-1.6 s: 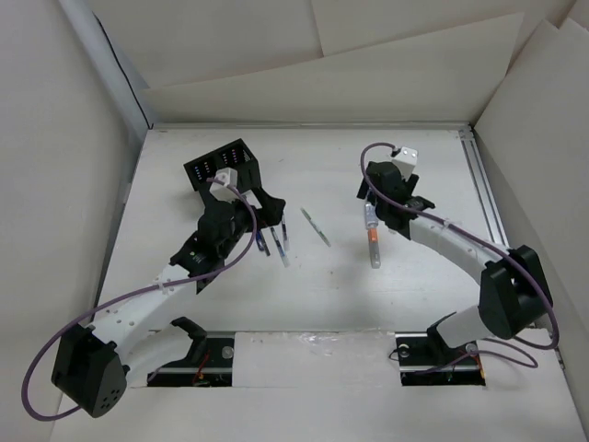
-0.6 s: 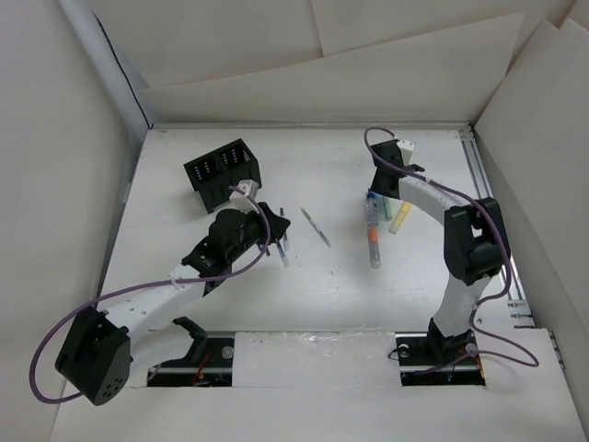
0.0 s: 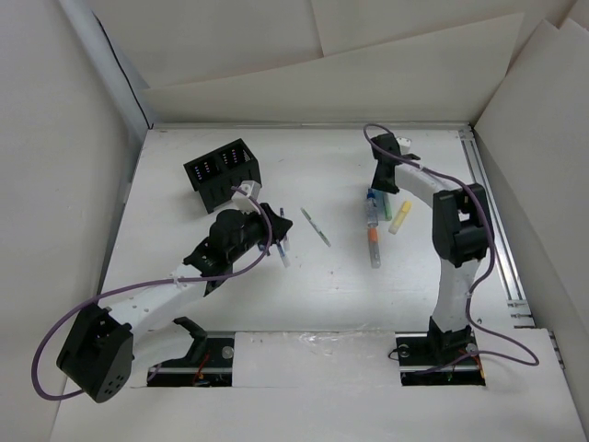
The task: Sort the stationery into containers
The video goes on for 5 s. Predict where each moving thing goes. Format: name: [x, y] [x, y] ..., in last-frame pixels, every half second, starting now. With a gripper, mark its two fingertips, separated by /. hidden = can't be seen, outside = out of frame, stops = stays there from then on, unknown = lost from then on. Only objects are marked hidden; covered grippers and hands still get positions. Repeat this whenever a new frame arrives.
green highlighter: [387, 204] [388, 204] [389, 204] [361, 179] [273, 143] [237, 147] [237, 153] [237, 160] stops
clear bottle with blue cap: [371, 208] [360, 208] [349, 207] [336, 207] [323, 206] [316, 206] [316, 207] [316, 208] hidden hidden hidden
robot's left gripper: [285, 221]/[291, 221] [284, 221]/[291, 221] [283, 221]/[289, 221] [266, 210]/[275, 210] [226, 205]/[236, 203] [213, 211]/[223, 206] [214, 211]/[225, 206] [217, 213]/[229, 207] [276, 190]/[285, 188] [350, 188]/[369, 191] [365, 193]/[385, 199]
robot's right gripper: [383, 189]/[389, 190] [387, 192]/[393, 193] [390, 190]/[393, 191] [363, 158]/[366, 158] [267, 122]/[270, 122] [235, 121]/[238, 121] [238, 124]/[240, 124] [240, 138]/[254, 138] [338, 115]/[338, 115] [389, 171]/[400, 176] [413, 169]/[424, 177]

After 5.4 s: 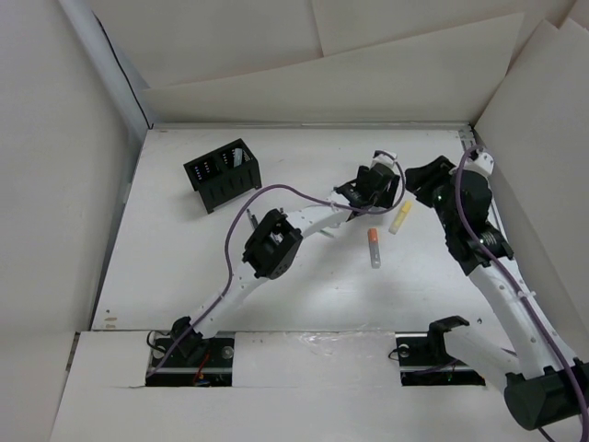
blue highlighter: hidden hidden hidden [371, 188] hidden hidden hidden hidden hidden hidden [234, 162]
robot's left gripper: [369, 191]/[388, 197] [371, 190]/[383, 194] [374, 191]/[380, 193] [376, 174]/[383, 176] [287, 123]/[295, 122] [229, 122]/[236, 119] [222, 130]/[229, 128] [217, 132]/[224, 131] [214, 144]/[227, 140] [222, 119]/[231, 115] [372, 210]/[379, 212]
robot's right gripper: [408, 170]/[419, 177] [399, 171]/[410, 177] [393, 173]/[405, 178] [397, 171]/[408, 176] [392, 174]/[404, 179] [386, 177]/[398, 181] [384, 179]/[396, 184] [384, 178]/[396, 182] [384, 178]/[396, 182] [390, 180]/[391, 180] [411, 187]/[411, 187]

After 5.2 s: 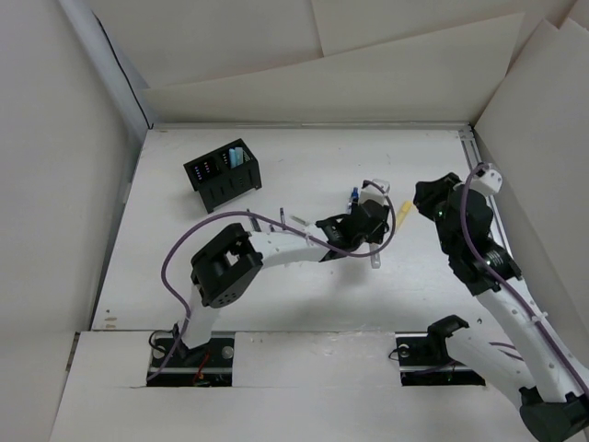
orange highlighter: [374, 248] hidden hidden hidden hidden hidden hidden hidden hidden hidden [240, 159]
robot's left gripper: [370, 224]/[382, 228] [369, 230]/[383, 233] [368, 232]/[381, 235] [372, 232]/[378, 234] [369, 218]/[376, 219] [240, 127]/[247, 123] [221, 125]/[228, 122] [215, 124]/[221, 122] [221, 134]/[227, 132] [222, 136]/[234, 132] [288, 130]/[293, 129]
robot's right gripper: [419, 182]/[424, 185] [419, 177]/[429, 183] [412, 178]/[422, 183] [411, 179]/[421, 184] [414, 178]/[425, 183] [402, 181]/[413, 186] [401, 181]/[412, 186] [403, 180]/[413, 184] [403, 181]/[413, 185] [402, 181]/[413, 185] [411, 184]/[411, 184]

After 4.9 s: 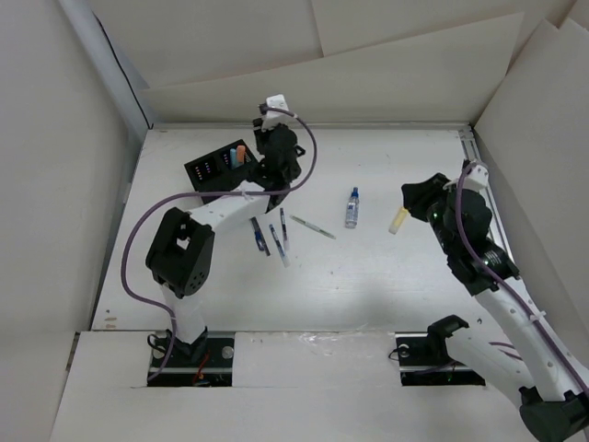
robot's left gripper: [258, 125]/[266, 123] [393, 192]/[409, 198] [394, 209]/[414, 220] [399, 210]/[414, 219] [396, 217]/[401, 220] [380, 221]/[394, 229] [388, 217]/[400, 224] [389, 220]/[395, 223] [343, 146]/[351, 146] [224, 121]/[231, 118] [215, 128]/[222, 125]
robot's right gripper: [405, 185]/[409, 186] [448, 159]/[449, 160] [436, 158]/[446, 164] [428, 159]/[439, 165] [428, 161]/[439, 166] [423, 165]/[434, 170] [418, 167]/[429, 171] [419, 167]/[430, 172] [413, 173]/[423, 177] [396, 185]/[406, 188] [392, 184]/[402, 187]

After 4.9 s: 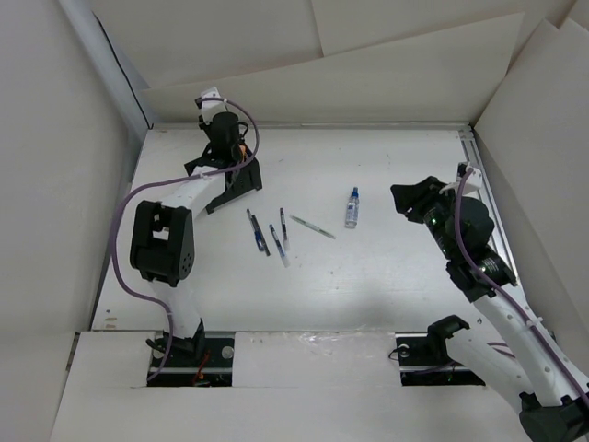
clear bottle with blue cap: [352, 208] [352, 208] [352, 208] [352, 208] [352, 208] [352, 208] [352, 208] [352, 206] [333, 190] [259, 130] [239, 141]
robot's left gripper: [216, 126]/[223, 123] [218, 133]/[225, 130] [216, 137]/[223, 134] [220, 141]/[229, 138] [222, 131]/[235, 125] [260, 170]/[263, 168] [252, 213]/[257, 212] [235, 213]/[244, 209] [216, 216]/[233, 206] [198, 223]/[215, 205] [193, 227]/[211, 207]
robot's right gripper: [393, 185]/[403, 188] [390, 185]/[400, 187] [390, 185]/[399, 187] [384, 186]/[395, 189] [375, 191]/[388, 194] [362, 186]/[374, 190] [349, 199]/[362, 203] [351, 201]/[359, 203] [334, 188]/[342, 190] [255, 121]/[264, 123] [234, 135]/[243, 135]

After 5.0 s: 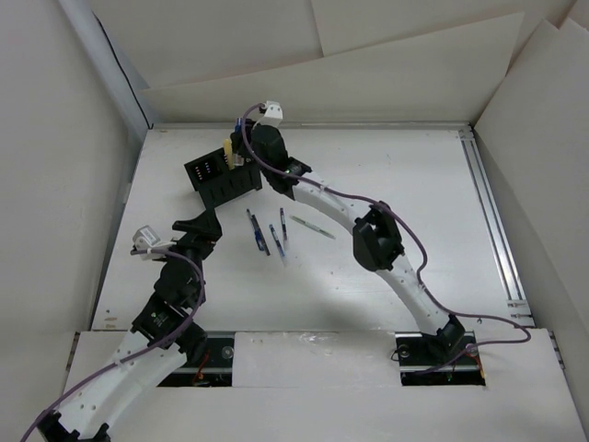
dark blue pen: [257, 233] [257, 233] [257, 233] [257, 233] [257, 233] [257, 233] [257, 233] [257, 233] [257, 233] [256, 236] [251, 217]
dark grey pen: [259, 232] [259, 232] [259, 232] [259, 232] [259, 232] [259, 232] [259, 232] [259, 232] [259, 232] [270, 230] [271, 230]
robot's left gripper: [193, 227]/[210, 208] [194, 228]/[212, 208] [195, 227]/[212, 207] [194, 227]/[212, 207] [215, 222]/[223, 216] [242, 217]/[248, 214] [246, 211]/[252, 208] [246, 214]/[253, 211] [245, 213]/[251, 210] [245, 215]/[247, 214] [235, 192]/[238, 190]
robot's right gripper: [233, 134]/[242, 135] [233, 128]/[241, 129] [232, 136]/[241, 136] [226, 143]/[243, 144] [267, 132]/[268, 132] [311, 194]/[311, 194] [315, 203]/[315, 203] stops

